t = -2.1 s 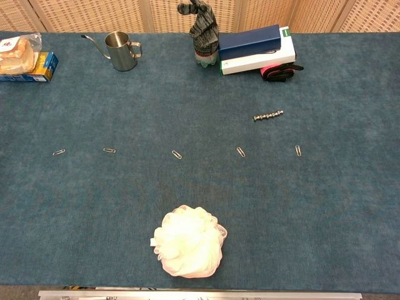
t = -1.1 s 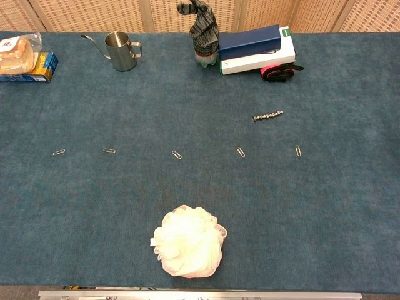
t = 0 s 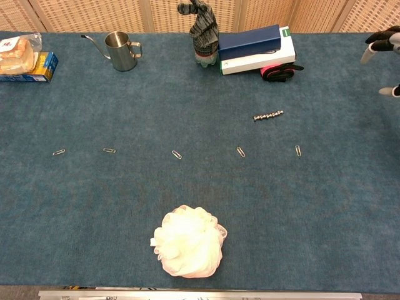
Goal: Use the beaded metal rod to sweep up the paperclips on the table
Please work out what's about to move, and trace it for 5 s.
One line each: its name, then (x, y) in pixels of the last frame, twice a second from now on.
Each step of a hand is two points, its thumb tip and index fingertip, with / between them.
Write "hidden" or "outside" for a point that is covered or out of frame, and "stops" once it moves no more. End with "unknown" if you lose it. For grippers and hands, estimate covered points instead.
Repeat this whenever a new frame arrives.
right robot hand: (380, 91)/(363, 62) (344, 97)/(328, 76) (319, 103)/(304, 87) (304, 108)/(289, 91) (297, 112)/(286, 99) (291, 114)/(285, 104) (287, 115)/(281, 106) (284, 116)/(278, 108) (282, 116)/(276, 109) stops

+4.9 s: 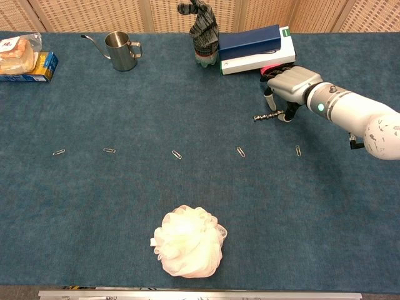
beaded metal rod: (268, 116) (269, 116) (269, 115) (269, 114) (271, 111) (291, 113) (325, 130) (331, 142) (322, 141) (307, 136) (274, 130)
silver paperclip: (298, 151) (298, 151) (298, 151) (298, 151) (298, 151) (298, 151) (298, 151) (298, 151) (295, 148) (286, 143) (255, 138)
right robot hand: (279, 116)/(274, 109) (278, 116)/(275, 111) (278, 116)/(276, 112) (278, 114)/(275, 111) (280, 112)/(277, 108) (301, 114)/(298, 110) (336, 130)/(332, 126) (342, 142)/(339, 137) (333, 141)/(330, 136) (318, 135)/(314, 131) (284, 128)/(280, 124)

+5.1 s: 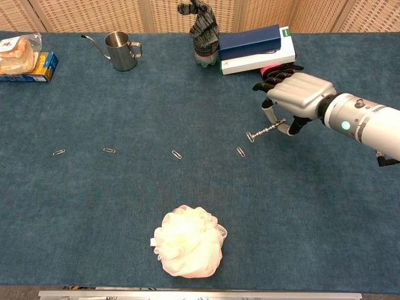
beaded metal rod: (269, 129) (256, 137) (251, 135) (229, 107) (203, 87) (170, 74) (137, 73) (129, 80) (145, 111) (149, 119) (149, 119)
silver paperclip: (250, 137) (239, 146) (235, 143) (212, 116) (186, 97) (153, 84) (120, 85) (113, 91) (139, 124) (146, 133) (146, 133)
silver paperclip: (241, 152) (241, 152) (238, 147) (215, 120) (190, 101) (158, 89) (125, 90) (118, 96) (141, 125) (148, 133) (148, 133)
right robot hand: (279, 127)/(275, 123) (266, 134)/(262, 131) (261, 132)/(257, 128) (239, 105)/(235, 101) (213, 85)/(209, 81) (180, 70)/(176, 67) (147, 70)/(143, 66) (140, 73)/(132, 66) (161, 88)/(126, 51) (212, 82)/(171, 31) (287, 69)/(257, 6)

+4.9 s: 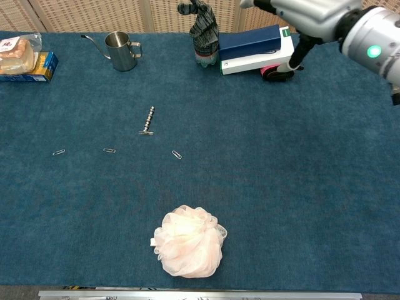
right robot hand: (278, 69)/(242, 6) (346, 68)/(351, 2) outside outside outside outside outside outside outside outside outside
left robot hand: outside (8, 145)/(11, 112) (34, 137)/(36, 99) (71, 131)/(75, 96) (93, 132)/(102, 108) (100, 120)/(121, 110) (108, 120)/(136, 114) (116, 124)/(145, 117) (120, 129)/(149, 121) (126, 135)/(154, 127) (127, 139)/(155, 131)

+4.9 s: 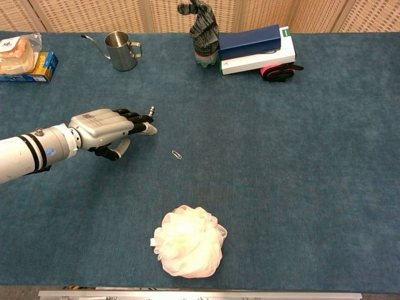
beaded metal rod: (149, 119) (149, 119) (149, 119) (143, 116) (143, 116) (139, 113) stops
silver paperclip: (146, 133) (146, 133) (141, 132) (126, 119) (126, 119) (124, 109) stops
silver paperclip: (148, 133) (148, 133) (143, 133) (126, 122) (126, 122) (123, 112) stops
left robot hand: (128, 140)/(156, 132) (125, 137)/(152, 129) (118, 138)/(146, 131) (105, 128)/(131, 119) (106, 131)/(133, 121) (102, 122)/(126, 114) (101, 116)/(124, 105) (98, 111)/(119, 99) (111, 107)/(125, 102) (122, 105)/(132, 104) (128, 105)/(137, 105)

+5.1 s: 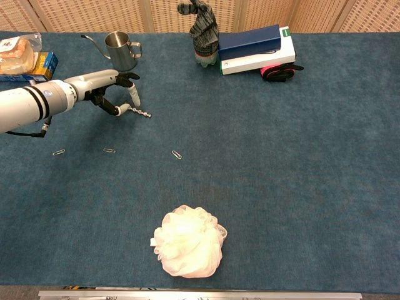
left robot hand: (129, 105)/(138, 105) (134, 116)/(142, 108) (136, 116)/(144, 108) (138, 117)/(144, 110) (138, 117)/(144, 111) (139, 116)/(144, 111) (140, 114)/(144, 112) (139, 112)/(143, 112) (138, 113)/(142, 112) (135, 116)/(141, 114) (133, 118)/(140, 112)

